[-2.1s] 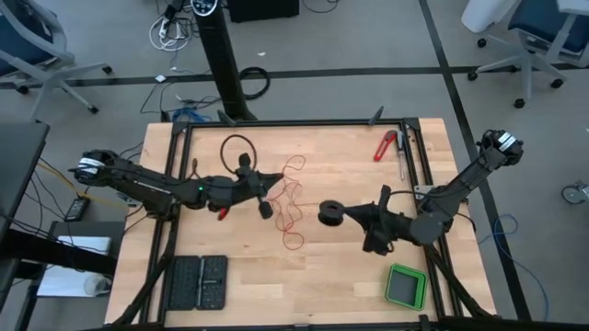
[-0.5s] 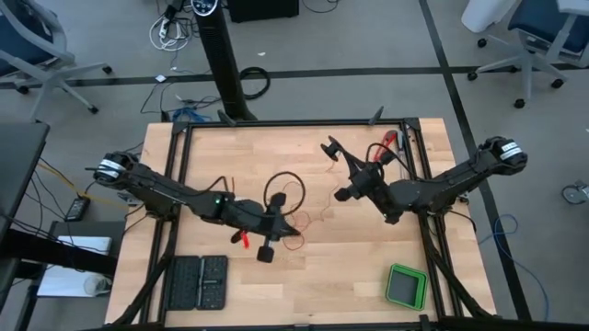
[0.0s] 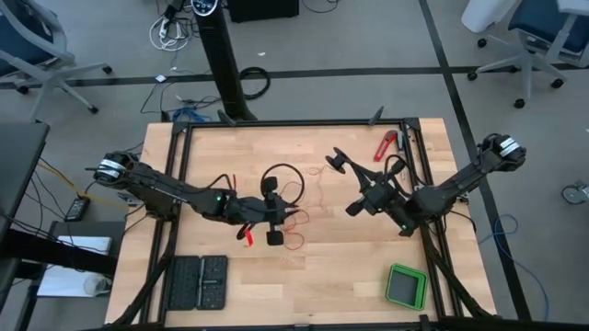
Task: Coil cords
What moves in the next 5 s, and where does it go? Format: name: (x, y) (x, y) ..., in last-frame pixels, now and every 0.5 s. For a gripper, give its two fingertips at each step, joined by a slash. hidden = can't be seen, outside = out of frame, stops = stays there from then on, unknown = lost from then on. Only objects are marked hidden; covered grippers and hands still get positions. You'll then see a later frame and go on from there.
black wire spool: (338, 160) (334, 171) (316, 193) (309, 190) (310, 180) (311, 183) (311, 183) (311, 181) (309, 187) (307, 191) (306, 192)
thin red wire: (299, 204) (299, 213) (296, 216) (295, 218) (296, 216) (297, 218) stops
robot's left gripper: (298, 207)/(298, 211) (302, 193)/(305, 208) (300, 195)/(303, 211) (288, 180)/(289, 197) (295, 172)/(296, 185) (304, 173)/(306, 186) (304, 178)/(304, 179) (304, 178)/(304, 178) (303, 186)/(303, 186) stops
robot's right gripper: (352, 164)/(352, 164) (348, 173)/(348, 173) (327, 194)/(327, 194) (319, 187)/(319, 187) (320, 176)/(320, 176) (321, 179)/(321, 179) (321, 179)/(321, 179) (336, 162)/(337, 158) (325, 195)/(326, 191) (304, 213)/(303, 208) (302, 212)/(302, 208)

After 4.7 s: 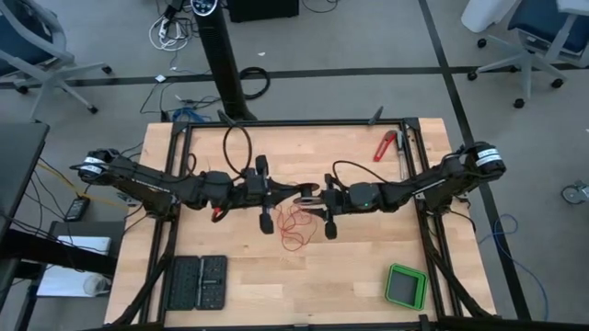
black wire spool: (306, 192) (306, 192) (306, 192) (306, 191) (306, 190) (306, 190) (305, 189) (292, 180) (286, 181) (287, 169) (302, 169)
thin red wire: (296, 222) (296, 221) (296, 221) (296, 221) (296, 221) (296, 221) (297, 220) (301, 210) (303, 207) (302, 209) (299, 210)
robot's left gripper: (300, 189)/(300, 190) (300, 188)/(300, 189) (300, 189)/(300, 189) (300, 188)/(300, 188) (299, 187)/(300, 187) (299, 186)/(299, 187) (298, 186)/(298, 186) (284, 177)/(284, 177) (279, 179)/(279, 179) (281, 169)/(281, 169) (295, 167)/(295, 167)
robot's right gripper: (302, 210)/(302, 205) (302, 212)/(302, 207) (302, 211)/(303, 207) (303, 206)/(303, 202) (302, 205)/(302, 201) (302, 202)/(302, 202) (316, 194)/(316, 193) (337, 178)/(337, 178) (341, 175)/(341, 175) (331, 189)/(331, 189) (310, 206)/(310, 206)

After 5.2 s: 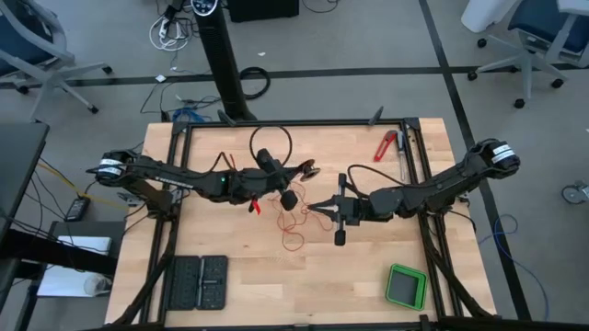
black wire spool: (308, 170) (305, 163) (308, 174) (304, 175) (298, 176) (297, 176) (303, 175) (311, 171) (315, 170) (314, 173) (310, 175)
robot's left gripper: (300, 170)/(300, 170) (297, 163)/(297, 163) (301, 172)/(301, 172) (299, 175)/(299, 175) (290, 173)/(290, 173) (290, 178)/(290, 178) (296, 176)/(296, 176) (304, 172)/(304, 172) (309, 170)/(309, 170) (303, 172)/(303, 172) (298, 176)/(298, 177)
robot's right gripper: (308, 207)/(308, 207) (312, 211)/(312, 211) (324, 191)/(324, 191) (335, 181)/(335, 181) (344, 174)/(344, 174) (337, 173)/(337, 173) (317, 179)/(317, 179) (306, 193)/(306, 193) (309, 188)/(309, 188) (328, 180)/(328, 180) (334, 175)/(334, 175)

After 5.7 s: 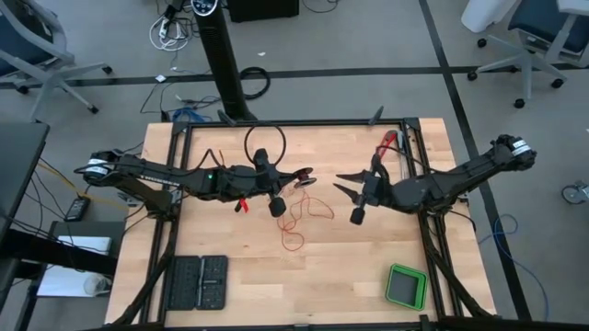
robot's right gripper: (334, 183)/(336, 176) (316, 195)/(318, 188) (302, 198)/(304, 191) (299, 200)/(300, 193) (298, 196)/(300, 190) (298, 194)/(298, 189) (301, 191)/(301, 191) (331, 173)/(331, 173) (347, 163)/(347, 163) (340, 168)/(340, 168) (328, 173)/(328, 173)

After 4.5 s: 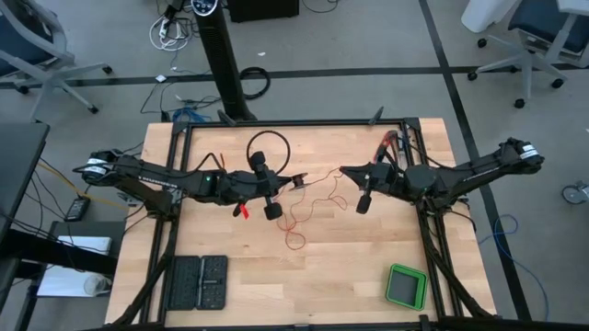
black wire spool: (298, 181) (298, 174) (298, 177) (304, 175) (308, 175) (313, 176) (313, 174) (313, 172) (312, 174) (310, 178) (308, 181)
robot's left gripper: (291, 180)/(291, 180) (291, 173)/(291, 173) (290, 176)/(290, 176) (295, 173)/(295, 173) (302, 175)/(302, 175) (307, 176)/(307, 176) (306, 177)/(306, 177) (306, 172)/(306, 173) (307, 172)/(307, 172) (302, 179)/(302, 179) (300, 181)/(300, 181)
robot's right gripper: (340, 168)/(340, 168) (328, 173)/(328, 173) (324, 176)/(324, 176) (302, 189)/(302, 189) (296, 203)/(296, 203) (299, 196)/(299, 196) (308, 193)/(308, 193) (312, 197)/(312, 197) (318, 185)/(318, 185) (330, 171)/(331, 171) (325, 178)/(326, 176)

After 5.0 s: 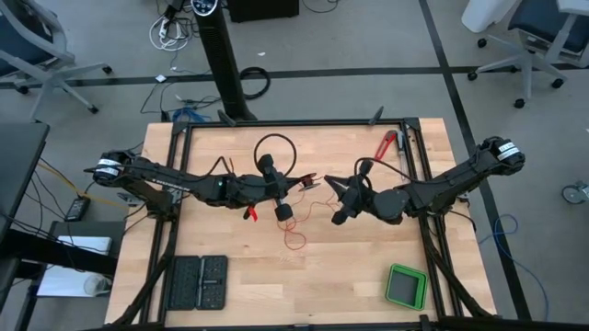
thin red wire: (303, 208) (303, 209) (302, 209) (302, 210) (302, 211) (301, 211) (301, 211) (305, 204) (312, 200) stops
robot's left gripper: (300, 181)/(300, 181) (301, 180)/(301, 180) (301, 180)/(301, 180) (302, 182)/(302, 182) (302, 181)/(302, 181) (301, 182)/(301, 182) (301, 182)/(301, 182) (298, 184)/(298, 184) (297, 184)/(297, 185) (296, 185)/(296, 185) (290, 171)/(290, 171)
robot's right gripper: (325, 178)/(326, 176) (316, 192)/(316, 190) (329, 204)/(328, 202) (324, 205)/(325, 198) (315, 203)/(316, 196) (315, 202)/(315, 197) (316, 198)/(316, 198) (331, 182)/(331, 182) (346, 175)/(346, 175) (345, 173)/(345, 173) (321, 185)/(321, 185)

